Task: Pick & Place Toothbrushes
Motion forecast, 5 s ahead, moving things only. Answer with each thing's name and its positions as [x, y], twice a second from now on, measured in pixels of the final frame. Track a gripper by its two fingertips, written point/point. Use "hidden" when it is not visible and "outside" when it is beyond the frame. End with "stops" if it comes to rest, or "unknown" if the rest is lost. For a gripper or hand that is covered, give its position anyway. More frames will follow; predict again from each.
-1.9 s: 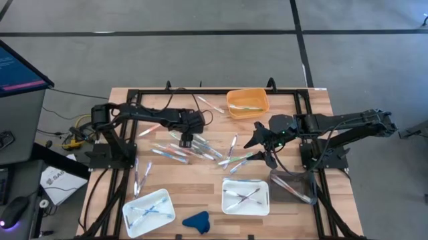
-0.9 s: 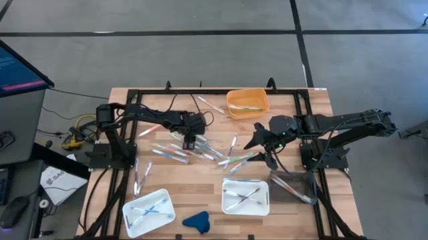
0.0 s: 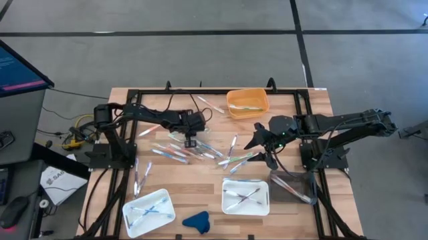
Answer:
green wrapped toothbrush: [194, 131] [203, 126] [213, 125] [224, 124] [221, 139] [215, 153] [215, 154] [216, 152] [218, 149] [219, 146] [221, 143]
robot's left gripper: [194, 130]/[194, 131] [203, 123]/[203, 123] [217, 119]/[217, 119] [225, 125]/[225, 125] [223, 137]/[223, 137] [216, 151]/[216, 151] [216, 153]/[216, 153] [219, 150]/[218, 150] [220, 144]/[220, 144] stops
robot's right gripper: [247, 160]/[245, 150] [246, 159]/[243, 149] [247, 167]/[242, 155] [261, 159]/[254, 146] [261, 158]/[254, 145] [255, 159]/[249, 146] [238, 163]/[233, 150] [230, 151]/[229, 139] [225, 152]/[224, 140] [222, 152]/[222, 140] [221, 150]/[220, 138]

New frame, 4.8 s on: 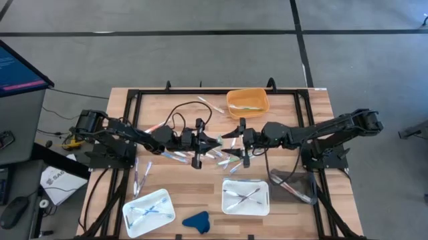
green wrapped toothbrush: [220, 144] [222, 142] [224, 141] [224, 141] [224, 141] [226, 134] [235, 115] [241, 93] [250, 92] [253, 98] [251, 100]
robot's left gripper: [221, 143]/[221, 143] [222, 139]/[222, 140] [225, 140]/[225, 140] [225, 140]/[225, 141] [226, 140]/[225, 144] [216, 141]/[215, 150] [207, 147]/[206, 156] [207, 153]/[205, 161] [206, 155]/[205, 163] stops
robot's right gripper: [221, 150]/[221, 138] [221, 149]/[220, 138] [221, 149]/[221, 138] [221, 146]/[221, 142] [221, 143]/[221, 142] [222, 136]/[222, 135] [233, 114]/[233, 114] [251, 91]/[252, 90] [255, 96]/[255, 96] [255, 98]/[255, 98] [252, 98]/[252, 97]

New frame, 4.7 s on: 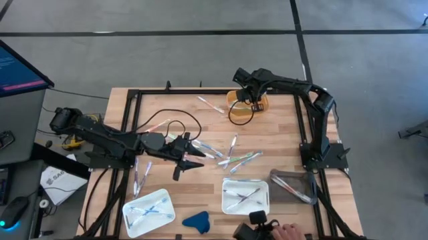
green wrapped toothbrush: [251, 99] [250, 101] [249, 103] stops
robot's left gripper: [206, 157]/[204, 165] [205, 156]/[204, 165] [205, 156]/[204, 164] [205, 156]/[204, 164] [207, 149]/[206, 157] [208, 135]/[208, 143] [208, 129]/[208, 137] [208, 133]/[208, 140] [204, 144]/[204, 148] [197, 141]/[197, 141] [189, 129]/[189, 129]
robot's right gripper: [253, 98]/[253, 97] [251, 98]/[251, 96] [252, 101]/[251, 96] [251, 104]/[249, 96] [253, 101]/[252, 95] [248, 104]/[249, 101] [235, 121]/[235, 120] [228, 137]/[228, 136] [230, 132]/[230, 131] [230, 130]/[230, 130] [229, 114]/[229, 113]

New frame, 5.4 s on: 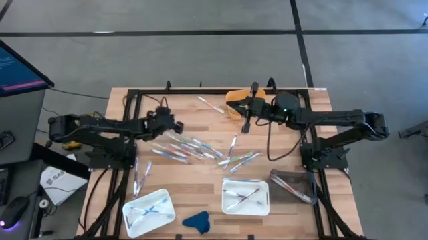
pink wrapped toothbrush: hidden hidden hidden [152, 129] [157, 128] [163, 126] [169, 125] [187, 119] [199, 123] [206, 131] [212, 137]
robot's left gripper: [173, 115]/[173, 115] [163, 118]/[166, 119] [153, 121]/[159, 124] [155, 125]/[160, 128] [152, 129]/[157, 132] [158, 131]/[158, 131] [171, 122]/[171, 122] [188, 119]/[188, 119] [200, 123]/[200, 124] [206, 130]/[206, 130] [212, 138]/[212, 138]
robot's right gripper: [226, 103]/[226, 102] [226, 105]/[226, 105] [226, 107]/[226, 107] [226, 108]/[226, 108] [225, 112]/[225, 112] [225, 112]/[225, 112] [225, 114]/[225, 114] [224, 131]/[224, 130] [225, 137]/[224, 132] [226, 149]/[224, 138] [227, 151]/[225, 141]

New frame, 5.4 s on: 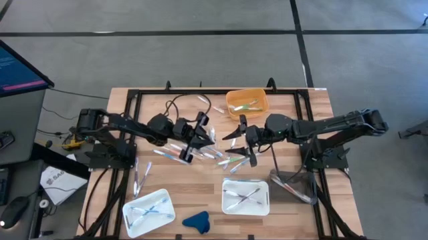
pink wrapped toothbrush: [213, 140] [219, 141] [222, 138] [225, 137] [225, 137] [225, 137] [225, 133] [226, 126] [232, 123] [250, 137] [267, 155]
robot's left gripper: [215, 142]/[215, 142] [221, 143]/[221, 144] [224, 139]/[224, 140] [225, 137]/[225, 137] [226, 138]/[226, 139] [226, 136]/[225, 139] [225, 132]/[224, 139] [210, 128]/[212, 134] [206, 136]/[207, 140] [206, 136]/[207, 140] [209, 139]/[210, 143]
robot's right gripper: [225, 151]/[223, 140] [223, 152]/[221, 141] [222, 149]/[221, 140] [222, 147]/[221, 140] [221, 143]/[221, 140] [222, 142]/[222, 142] [222, 136]/[222, 136] [224, 129]/[224, 128] [231, 126]/[231, 125] [254, 142]/[255, 142] [274, 161]/[274, 160]

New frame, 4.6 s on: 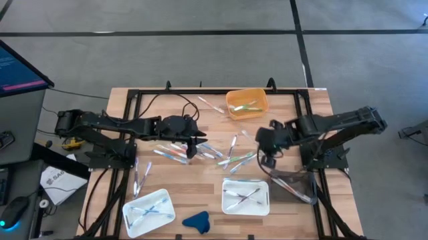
pink wrapped toothbrush: [253, 140] [270, 159] [281, 171] [288, 182] [292, 191] [294, 192] [294, 191] [292, 189] [289, 187] stops
robot's left gripper: [206, 136]/[207, 140] [211, 142]/[211, 146] [213, 156]/[213, 161] stops
robot's right gripper: [259, 147]/[259, 147] [275, 164]/[275, 164] [286, 176]/[286, 175] [297, 181]/[297, 181] [298, 190]/[297, 189] [299, 189]/[298, 189] [300, 187]/[299, 186] [298, 188]/[297, 187] [298, 191]/[296, 186] [296, 195]/[293, 189] [286, 196]/[283, 191]

